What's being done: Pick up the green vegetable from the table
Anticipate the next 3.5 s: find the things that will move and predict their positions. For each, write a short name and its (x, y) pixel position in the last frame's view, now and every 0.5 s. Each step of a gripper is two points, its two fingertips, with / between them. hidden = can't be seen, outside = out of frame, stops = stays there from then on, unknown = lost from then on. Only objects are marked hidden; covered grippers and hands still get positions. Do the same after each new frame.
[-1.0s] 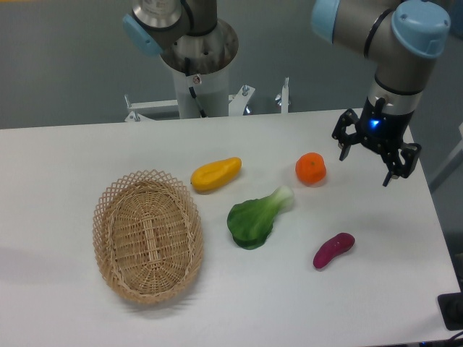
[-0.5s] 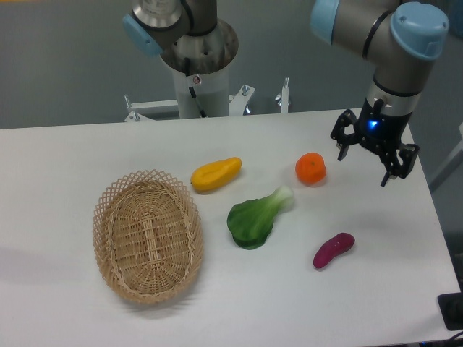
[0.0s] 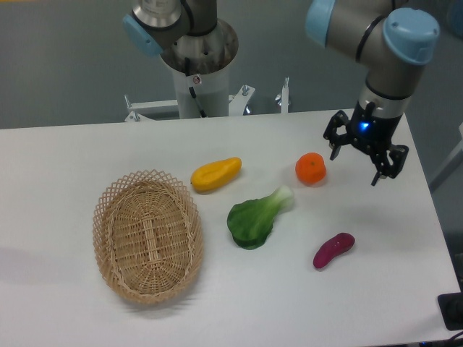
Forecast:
green bok choy: (257, 218) (257, 218) (257, 218) (257, 218) (257, 218) (261, 222) (267, 235) (270, 246)
gripper: (372, 180)/(334, 157) (349, 187)/(314, 167) (319, 196)/(290, 173) (302, 199)/(276, 175) (292, 202)/(266, 179) (285, 199)/(277, 191) (301, 209)/(292, 202) (294, 221)/(282, 215)

